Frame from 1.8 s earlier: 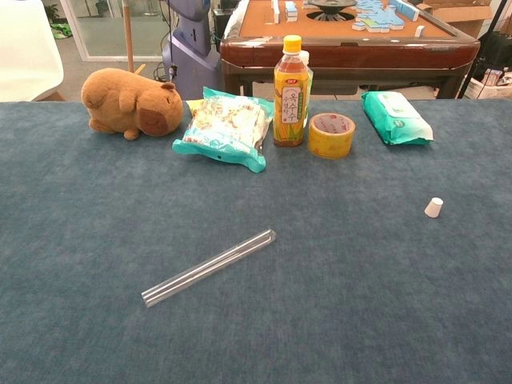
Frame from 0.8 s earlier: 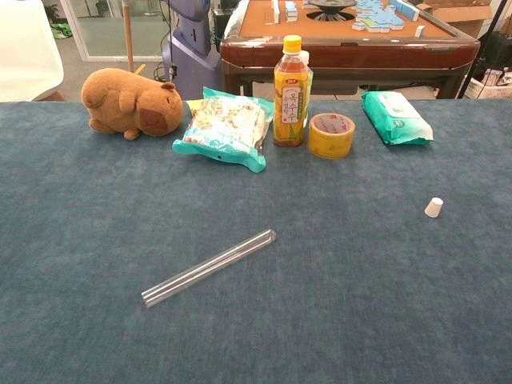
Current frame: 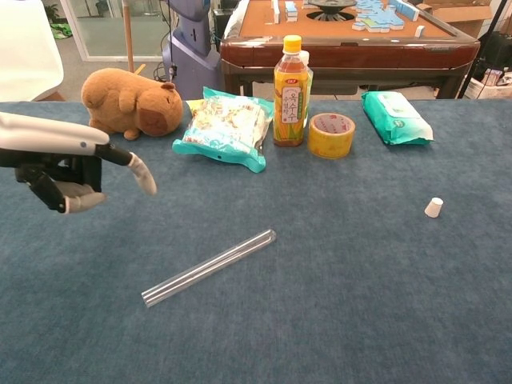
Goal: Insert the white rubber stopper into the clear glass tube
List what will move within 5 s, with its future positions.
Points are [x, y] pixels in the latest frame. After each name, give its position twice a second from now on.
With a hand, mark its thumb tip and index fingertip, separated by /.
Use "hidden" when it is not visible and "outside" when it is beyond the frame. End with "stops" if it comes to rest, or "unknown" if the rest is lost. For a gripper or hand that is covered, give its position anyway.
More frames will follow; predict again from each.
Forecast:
clear glass tube: [209, 268] [209, 268] [209, 268] [209, 267] [194, 254] [182, 236] [182, 234] [180, 233] [174, 230] [152, 222] [129, 221]
left robot hand: [105, 197]/[153, 193] [162, 237]/[212, 236] [198, 264]/[246, 265] [200, 259]/[242, 260] [184, 236]/[221, 235] [165, 211]/[198, 210] [180, 210]/[214, 208] [189, 209]/[222, 206] [168, 203]/[197, 201] [117, 197]/[146, 194] [72, 206]/[104, 204]

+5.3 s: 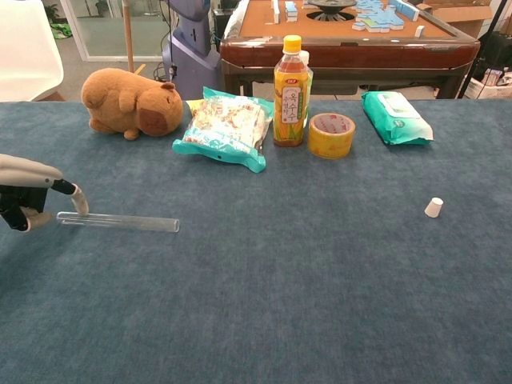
white rubber stopper: [434, 208] [434, 208] [434, 208] [433, 208] [430, 207] [418, 209] [417, 209] [414, 208] [405, 204] stops
left robot hand: [51, 217]/[84, 214] [50, 193]/[85, 178] [32, 168]/[67, 128] [13, 176]/[52, 133] [13, 182]/[53, 138] [10, 184]/[50, 140] [12, 190]/[53, 145] [9, 192]/[49, 148] [7, 192]/[48, 148] [8, 190]/[49, 145] [5, 190]/[45, 146]
right robot hand: outside outside outside [497, 193]/[464, 179] [465, 219]/[438, 205] [442, 213]/[413, 197] [468, 218]/[439, 202] [451, 220]/[424, 207] [439, 210]/[412, 196] [438, 200]/[415, 183] [427, 199]/[426, 179]

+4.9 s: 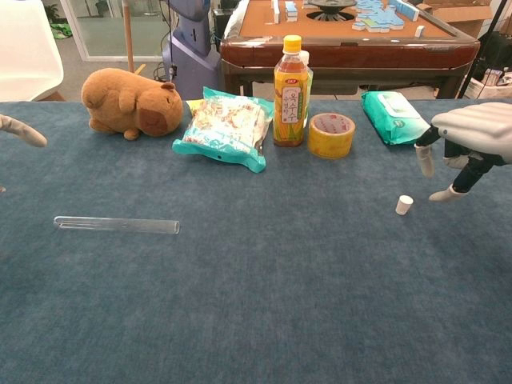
white rubber stopper: [404, 205] [404, 205] [404, 205] [404, 205] [404, 205] [404, 205] [404, 195] [406, 171] [473, 86] [486, 104] [490, 112]
left robot hand: [5, 190]/[45, 145] [5, 193]/[45, 149] [5, 196]/[46, 152] [2, 197]/[43, 154] [1, 199]/[42, 156] [0, 200]/[42, 156] [4, 193]/[43, 154] [13, 176]/[47, 148] [92, 182]/[117, 165] [125, 207]/[142, 193] [117, 223]/[132, 205]
right robot hand: [430, 198]/[429, 176] [415, 204]/[416, 187] [408, 206]/[408, 190] [402, 209]/[400, 193] [402, 210]/[402, 196] [403, 208]/[405, 196] [403, 198]/[407, 186] [406, 174]/[409, 162] [475, 88]/[478, 74] [488, 105]/[490, 91] [492, 113]/[495, 100]

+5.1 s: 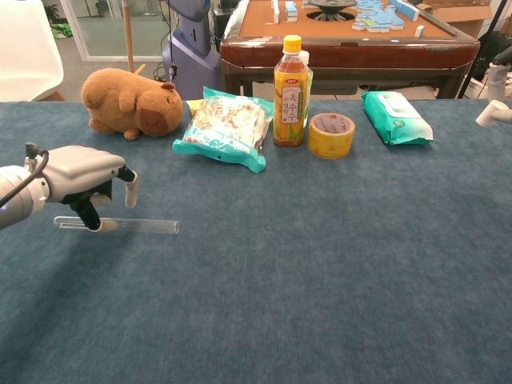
clear glass tube: [117, 225] [117, 225] [117, 225] [118, 226] [126, 209] [160, 169] [191, 154] [207, 155] [214, 162] [215, 165] [217, 167]
white rubber stopper: [491, 114] [489, 118] [490, 119] [493, 122] [476, 114] [381, 94] [311, 84] [286, 93] [283, 102] [280, 112] [277, 117]
left robot hand: [116, 226]/[130, 207] [114, 233]/[126, 217] [113, 233]/[122, 219] [114, 232]/[122, 220] [123, 218]/[129, 204] [155, 183]/[159, 167] [184, 171]/[187, 156] [200, 173]/[203, 157] [207, 179]/[210, 163] [209, 181]/[211, 166] [212, 182]/[214, 167]
right robot hand: [493, 114]/[496, 102] [491, 118]/[494, 106] [492, 120]/[495, 107] [494, 122]/[498, 110] [478, 114]/[481, 101] [386, 94]/[386, 81] [316, 85]/[317, 70] [290, 94]/[292, 79] [286, 104]/[288, 89] [283, 114]/[285, 99] [277, 119]/[280, 103]

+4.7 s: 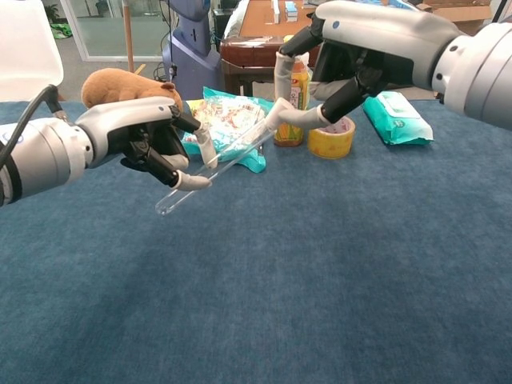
clear glass tube: [216, 166] [217, 168] [217, 169] [214, 169] [208, 171] [193, 179] [180, 199] [183, 224] stops
white rubber stopper: [278, 114] [276, 118] [276, 123] [282, 136] [286, 154] [268, 172] [248, 203] [247, 231] [246, 228] stops
left robot hand: [210, 182]/[213, 167] [212, 181]/[215, 167] [213, 181]/[216, 166] [213, 180]/[215, 165] [210, 180]/[212, 166] [195, 188]/[197, 173] [181, 207]/[185, 192] [185, 231]/[189, 217] [160, 200]/[180, 161] [62, 150]/[86, 98] outside
right robot hand: [281, 115]/[282, 100] [275, 122]/[279, 105] [273, 128]/[277, 110] [271, 132]/[275, 115] [268, 132]/[268, 111] [293, 102]/[290, 74] [348, 61]/[342, 34] [378, 58]/[372, 32] [436, 61]/[430, 33] outside outside

